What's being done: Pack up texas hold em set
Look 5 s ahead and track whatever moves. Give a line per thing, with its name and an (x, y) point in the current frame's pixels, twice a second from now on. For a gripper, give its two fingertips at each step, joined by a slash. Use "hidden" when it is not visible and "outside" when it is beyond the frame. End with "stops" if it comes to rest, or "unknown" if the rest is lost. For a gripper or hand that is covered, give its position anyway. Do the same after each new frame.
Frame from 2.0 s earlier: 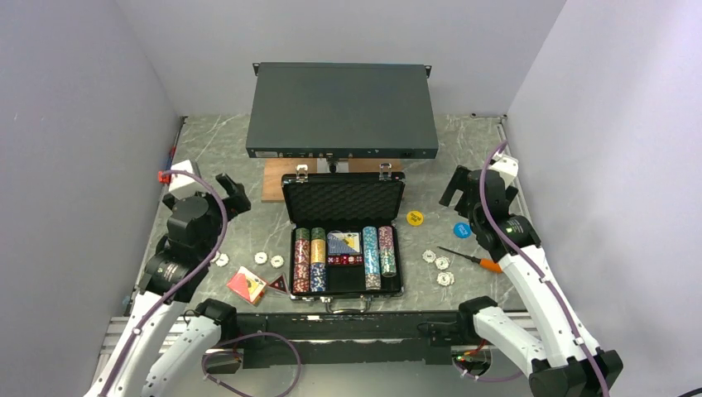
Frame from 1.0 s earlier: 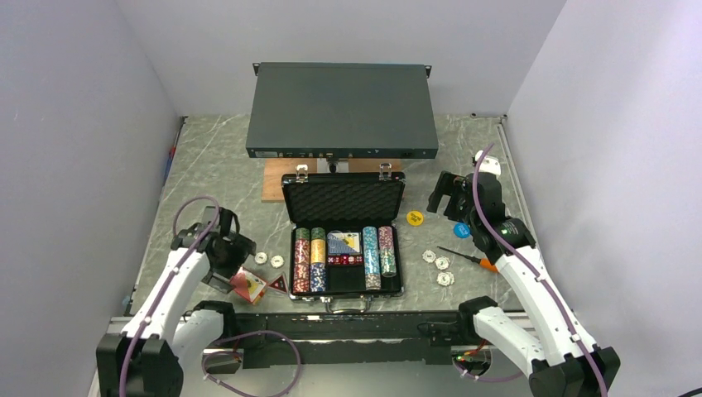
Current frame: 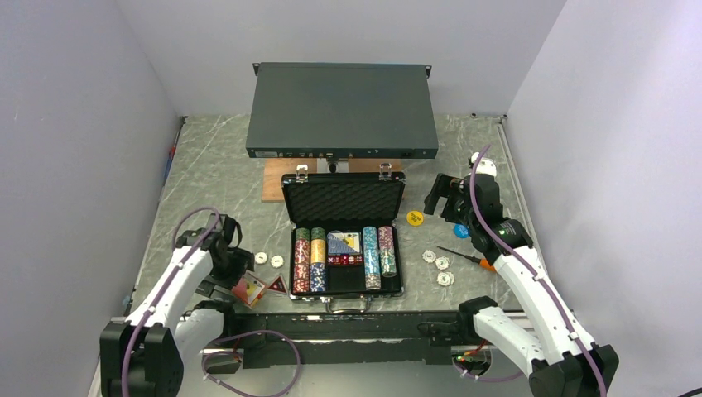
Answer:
red card deck: (249, 288) (244, 283) (230, 268) hidden hidden (344, 272) stops
robot's left gripper: (236, 301)/(250, 272) (238, 301)/(250, 277) (217, 265)/(232, 245) (293, 245)/(314, 255) (350, 258)/(353, 281) (347, 266)/(348, 288) (346, 268)/(349, 288) (345, 264)/(351, 291) (334, 248)/(347, 275) (251, 271)/(282, 258) (249, 292)/(277, 275)

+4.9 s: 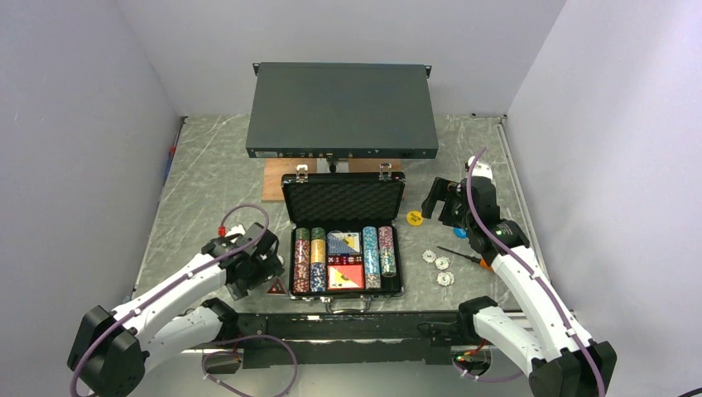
robot's left gripper: (248, 292)/(277, 274) (255, 293)/(282, 276) (255, 296)/(282, 280) (255, 300)/(282, 284) (259, 300)/(281, 287) (258, 298)/(283, 285) (258, 293)/(276, 284) (287, 254)/(304, 253) (346, 259)/(353, 278) (345, 268)/(347, 287) (345, 254)/(351, 286)

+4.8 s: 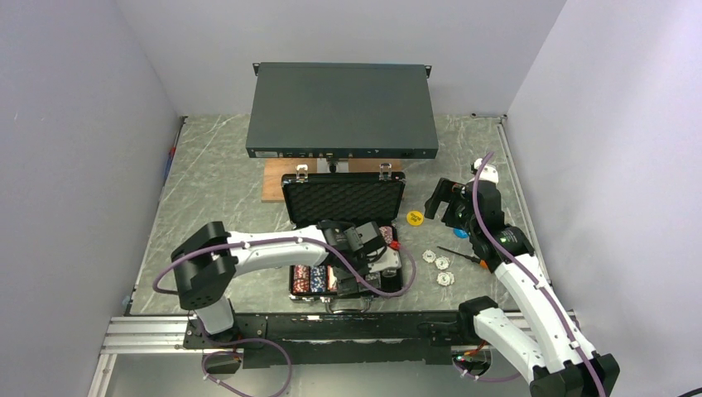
robot's left gripper: (343, 258)/(348, 289) (304, 215)/(333, 238) (235, 233)/(270, 232) (244, 240)/(278, 244) (246, 239)/(279, 242) (245, 239)/(278, 242) (244, 238)/(277, 242) (244, 239)/(278, 242) (245, 239)/(278, 242) (246, 239)/(280, 243) (249, 235)/(283, 241)
robot's right gripper: (427, 203)/(459, 211) (428, 205)/(459, 214) (421, 210)/(450, 221) (407, 212)/(431, 222) (408, 213)/(426, 222) (405, 216)/(425, 223) (405, 215)/(425, 221) (409, 215)/(423, 220) (417, 223)/(431, 229) (421, 220)/(435, 227) (378, 244)/(394, 242)

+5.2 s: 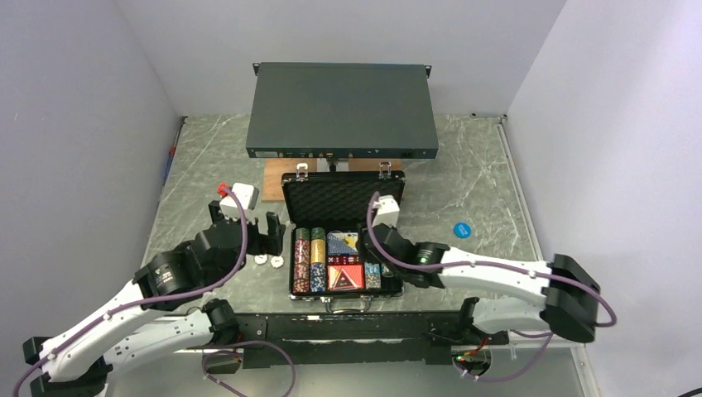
robot's left gripper: (249, 217)/(284, 225) (236, 210)/(273, 218) stops
robot's right gripper: (358, 243)/(374, 240) (340, 248)/(355, 242) (345, 244)/(360, 239) (344, 237)/(368, 230) (437, 213)/(461, 226) (452, 220)/(474, 236) (451, 224)/(472, 238) (454, 221)/(474, 236) stops

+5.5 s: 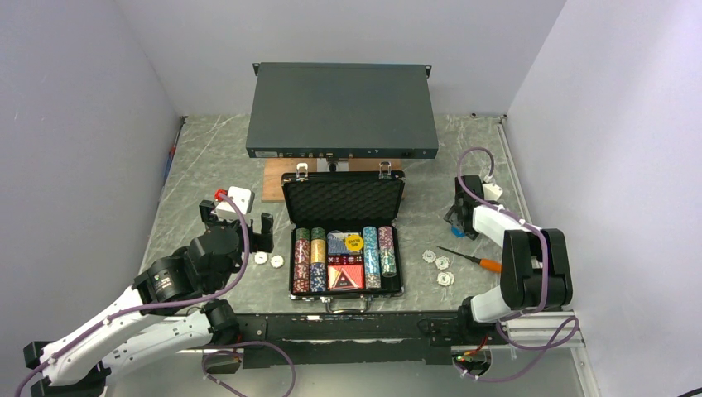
blue blind button: (458, 229) (456, 228) hidden (396, 225) hidden hidden hidden hidden (353, 239) stops
robot's left gripper: (234, 211)/(272, 219) (234, 211)/(271, 219) (234, 211)/(271, 219) (234, 211)/(271, 219) (234, 211)/(271, 219) (234, 211)/(271, 219) (234, 211)/(271, 219) (232, 211)/(270, 218) (243, 218)/(280, 224) (247, 265)/(280, 257) (240, 275)/(266, 257)
robot's right gripper: (453, 222)/(467, 232) (452, 222)/(465, 231) (445, 215)/(458, 223) (380, 238)/(395, 236) (343, 234)/(357, 227) (344, 240)/(357, 231) (345, 241)/(358, 232) (342, 240)/(362, 227) (368, 229)/(391, 222) (374, 250)/(393, 243) (389, 245)/(409, 240)

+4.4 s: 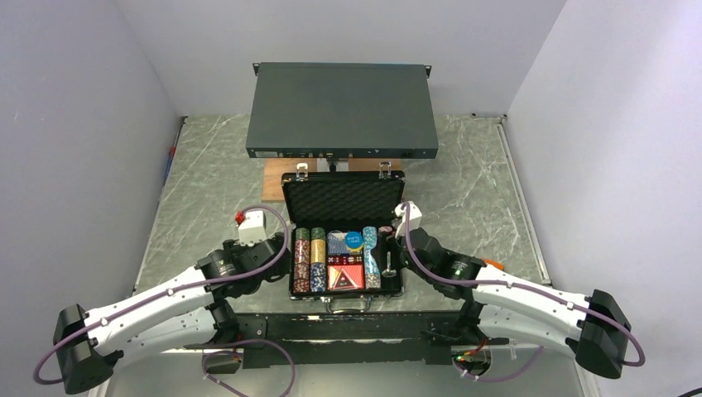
robot's left gripper: (248, 263)/(282, 257) (241, 275)/(267, 258) (220, 271)/(243, 248) (213, 270)/(230, 246) (204, 268)/(219, 246) (203, 265)/(215, 249) (203, 261)/(216, 246) (208, 251)/(213, 246) (215, 248)/(225, 240) (233, 254)/(249, 241) (202, 268)/(219, 245)
robot's right gripper: (372, 250)/(391, 243) (389, 245)/(409, 240) stops

